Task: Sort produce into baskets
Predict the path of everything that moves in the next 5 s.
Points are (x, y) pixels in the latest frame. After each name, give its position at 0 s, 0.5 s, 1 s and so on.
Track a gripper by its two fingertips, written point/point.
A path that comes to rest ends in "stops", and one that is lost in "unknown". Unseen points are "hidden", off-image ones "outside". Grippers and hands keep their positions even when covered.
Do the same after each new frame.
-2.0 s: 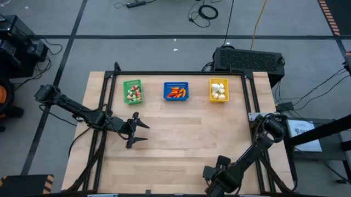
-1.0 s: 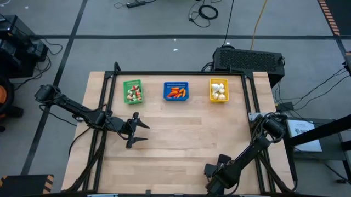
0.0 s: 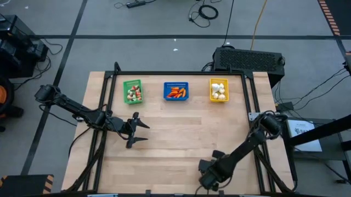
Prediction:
robot's left gripper: (150, 128)/(148, 139) (150, 128)/(148, 139) (150, 128)/(148, 139) (150, 128)/(148, 139) (150, 128)/(148, 139) (150, 128)/(148, 139) (150, 128)/(148, 139) (151, 124)/(150, 135) (147, 120)/(146, 132) (142, 115)/(142, 127) (140, 115)/(139, 127)
robot's right gripper: (213, 173)/(214, 169) (207, 127)/(208, 124) (219, 104)/(222, 102) (222, 98)/(225, 97) (220, 92)/(223, 91) (217, 93)/(224, 92) (211, 92)/(218, 91) (193, 99)/(198, 96) (188, 115)/(193, 108) (177, 134)/(179, 126) (173, 129)/(173, 129)

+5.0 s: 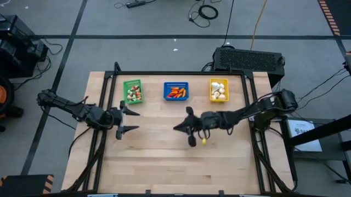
robot's left gripper: (140, 115)/(139, 127) (133, 111)/(132, 122) (131, 109)/(130, 119) (130, 104)/(131, 114) (135, 110)/(134, 120) (137, 117)/(136, 127) stops
robot's right gripper: (173, 129)/(173, 129) (191, 116)/(191, 116) (210, 108)/(210, 108) (218, 105)/(218, 105) stops

